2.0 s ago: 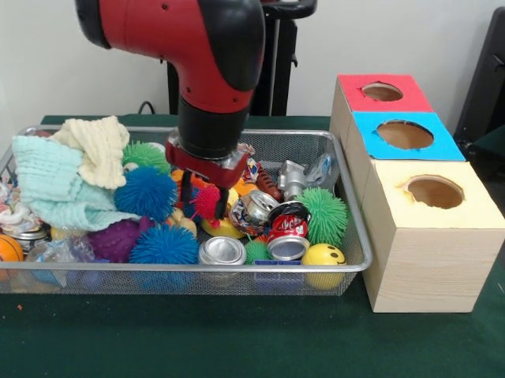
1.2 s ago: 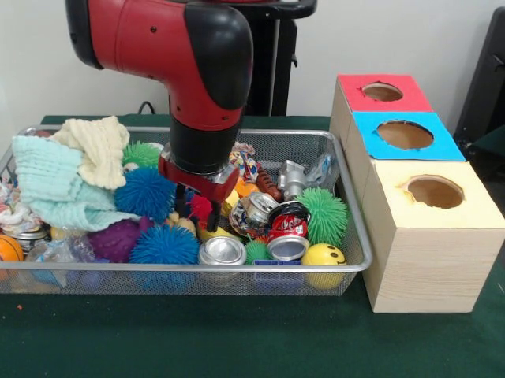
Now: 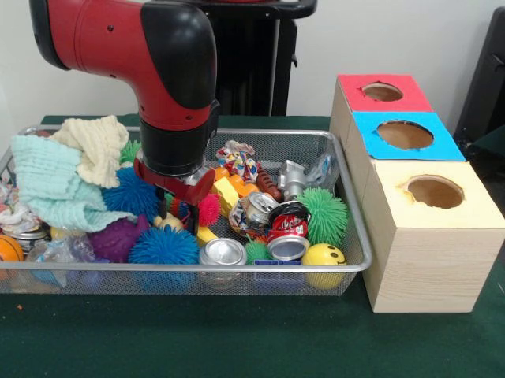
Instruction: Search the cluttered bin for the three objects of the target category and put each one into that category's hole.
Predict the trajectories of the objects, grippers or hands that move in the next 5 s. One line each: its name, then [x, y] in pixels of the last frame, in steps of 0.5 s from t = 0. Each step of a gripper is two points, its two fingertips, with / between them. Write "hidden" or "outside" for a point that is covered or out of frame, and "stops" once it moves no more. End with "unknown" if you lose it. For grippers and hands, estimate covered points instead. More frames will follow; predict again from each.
tan toy animal: [170, 226] [169, 228] [167, 230] [165, 231] [165, 229] [166, 213] [165, 172] [165, 161] [205, 162] [250, 156] [239, 155]
blue spiky ball: [164, 254] [164, 255] [163, 255] [162, 255] [162, 255] [164, 252] [167, 245] [169, 237] [180, 229] [193, 217] [193, 217]
blue spiky ball with eyes: [132, 194] [132, 197] [131, 201] [130, 206] [131, 205] [133, 201] [141, 194] [152, 201] [154, 204] stops
pink spiky ball: [204, 209] [205, 209] [205, 209] [205, 209] [205, 209] [205, 209] [205, 208] [208, 206] [211, 205] [216, 202] [216, 202]
yellow toy banana: [211, 236] [212, 237] [211, 237] [211, 237] [211, 237] [211, 237] [213, 235] [216, 234] [220, 233] [227, 232] [227, 232]
gripper: [183, 232]/[161, 221] [184, 239]/[162, 228] [168, 246]/[151, 238] [157, 245]/[157, 245] [158, 245]/[158, 245] [163, 229]/[163, 229] [166, 171]/[165, 171] [162, 161]/[162, 160] [208, 169]/[207, 169] [252, 160]/[251, 160] [241, 158]/[240, 157]

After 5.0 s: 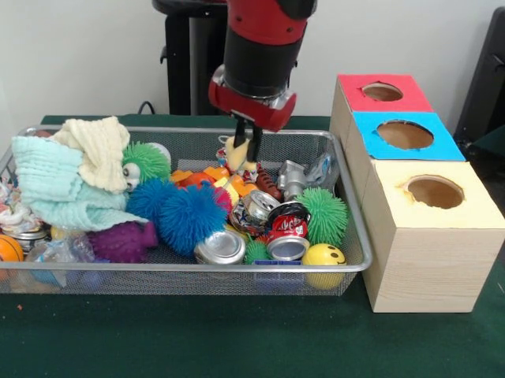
tan toy animal: [239, 155] [198, 191] [200, 200] [201, 202] [200, 202] [197, 202] [198, 197] [225, 127] [225, 89] [202, 147] [229, 186]
blue spiky ball: [193, 217] [182, 231] stops
gripper: [240, 158]/[240, 158] [199, 202]/[194, 199] [206, 216]/[184, 204] [207, 221]/[185, 209] [203, 219]/[191, 213] [196, 217]/[194, 216] [197, 213]/[195, 212] [224, 143]/[222, 142] [224, 103]/[222, 102] [190, 177]/[188, 176] [225, 204]/[223, 203]

